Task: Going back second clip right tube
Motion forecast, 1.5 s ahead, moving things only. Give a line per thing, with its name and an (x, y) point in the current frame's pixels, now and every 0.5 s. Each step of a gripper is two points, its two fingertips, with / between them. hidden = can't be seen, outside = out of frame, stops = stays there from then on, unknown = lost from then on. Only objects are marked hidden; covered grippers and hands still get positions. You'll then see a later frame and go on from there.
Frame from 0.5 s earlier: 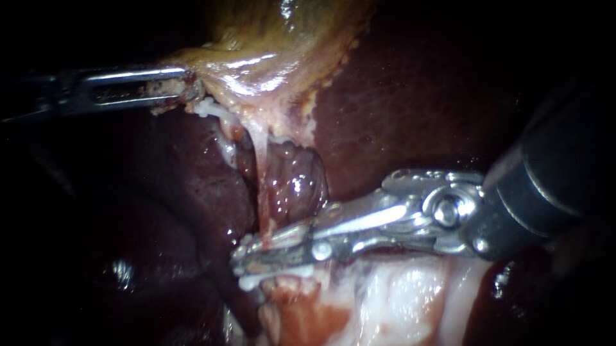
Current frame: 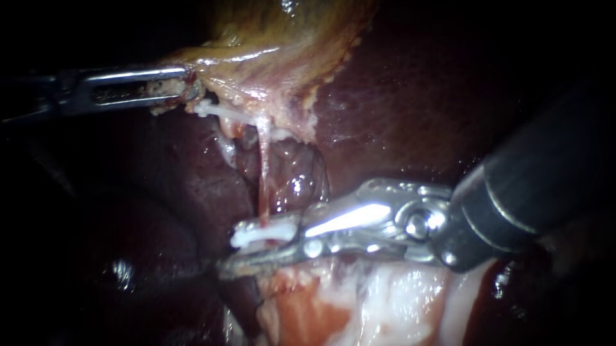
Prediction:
white surgical clip: (264, 234) (279, 226) stops
thin pink tissue tube: (266, 195) (276, 190) stops
right gripper: (238, 230)/(218, 269) (262, 194)/(243, 244) (331, 176)/(323, 232) (372, 165)/(372, 224)

